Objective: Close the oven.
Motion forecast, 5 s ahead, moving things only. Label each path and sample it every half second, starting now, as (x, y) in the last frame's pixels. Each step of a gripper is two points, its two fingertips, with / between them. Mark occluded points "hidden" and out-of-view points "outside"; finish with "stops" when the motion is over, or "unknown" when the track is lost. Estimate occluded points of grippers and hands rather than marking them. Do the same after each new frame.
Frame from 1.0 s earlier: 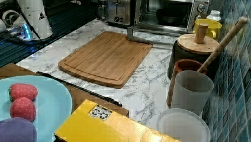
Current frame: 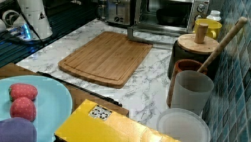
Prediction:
toaster oven door: (158, 35) (158, 35) (158, 35) (158, 35) (158, 35) (159, 34) (159, 34) (159, 33) (160, 26) (161, 18) (162, 17)
robot gripper: outside outside (146, 31)/(150, 32) (147, 34)/(150, 35) (147, 37)/(151, 37) (148, 38)/(152, 39) (150, 38)/(153, 39) (151, 39)/(154, 39) (155, 28)/(158, 28) (159, 16)/(162, 17) outside

